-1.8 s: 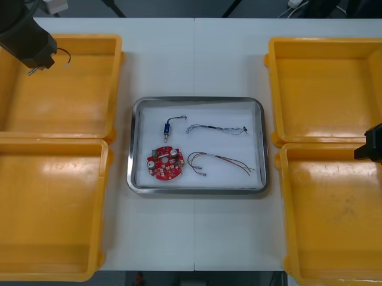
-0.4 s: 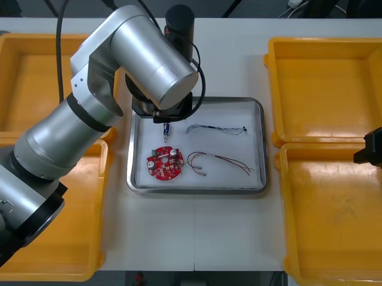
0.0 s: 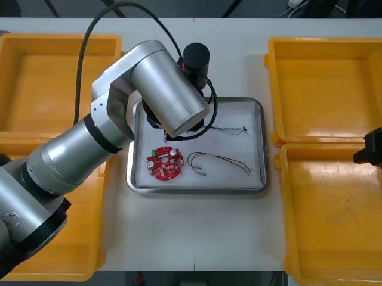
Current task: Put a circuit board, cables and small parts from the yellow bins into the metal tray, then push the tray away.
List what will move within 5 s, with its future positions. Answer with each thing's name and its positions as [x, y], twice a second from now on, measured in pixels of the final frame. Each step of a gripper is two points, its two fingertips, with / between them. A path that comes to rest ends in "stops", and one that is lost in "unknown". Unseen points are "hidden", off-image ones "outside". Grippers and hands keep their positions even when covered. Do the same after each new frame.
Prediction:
left gripper: [169, 130]/[177, 132] [175, 130]/[182, 132] [177, 130]/[184, 132] [171, 127]/[190, 133] [121, 124]/[135, 125] [71, 120]/[79, 116] [22, 117]/[23, 108] [14, 150]/[14, 141] [6, 171]/[6, 161] [8, 176]/[8, 166] [9, 176]/[9, 166]
right gripper: [354, 163]/[354, 154] [354, 163]/[354, 154] [354, 163]/[354, 154] [354, 163]/[354, 154] [340, 160]/[340, 152] [327, 157]/[326, 149] [313, 154]/[312, 146] [272, 166]/[267, 150] [237, 180]/[232, 163] [213, 199]/[211, 178] [206, 201]/[206, 183]

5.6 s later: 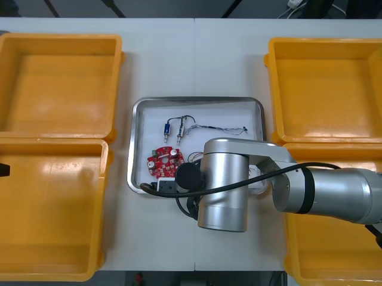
small silver solenoid with wire: [181, 129] [183, 124] [178, 109] [171, 89] [179, 68] [187, 48] [186, 41] stops
metal tray: [198, 145] [199, 140] [193, 123] [188, 99] [195, 79] [201, 59] [200, 51] stops
red circuit board: [165, 163] [167, 157] [162, 141] [158, 120] [165, 97] [173, 75] [172, 66] stops
small blue solenoid with wire: [168, 128] [170, 123] [165, 108] [157, 89] [166, 68] [174, 47] [174, 39] stops
blue and white cable: [216, 129] [218, 125] [212, 110] [203, 86] [210, 67] [217, 48] [217, 42] [214, 41] [214, 41] [214, 41] hidden
red, black and yellow cable: [218, 162] [219, 157] [213, 141] [208, 116] [214, 95] [220, 74] [218, 67] [215, 66] stops
right gripper: [203, 198]/[203, 185] [202, 189]/[202, 184] [199, 172]/[199, 166] [198, 145]/[197, 140] [202, 122]/[202, 117] [207, 99]/[207, 94] [205, 90]/[205, 85] [202, 89]/[202, 84] [200, 93]/[202, 79] [198, 91]/[202, 73] [236, 88]/[230, 72]

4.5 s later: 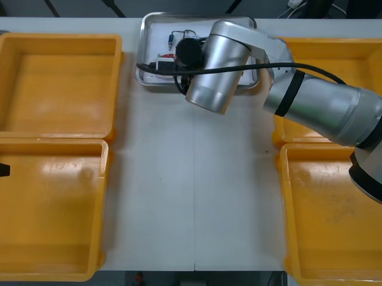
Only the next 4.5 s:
right gripper: [198, 91]/[202, 73] [236, 88]/[230, 72] [291, 104]/[277, 94] [322, 123]/[313, 114] [353, 143]/[350, 134] [372, 158]/[370, 149] [381, 170]/[380, 162] stops

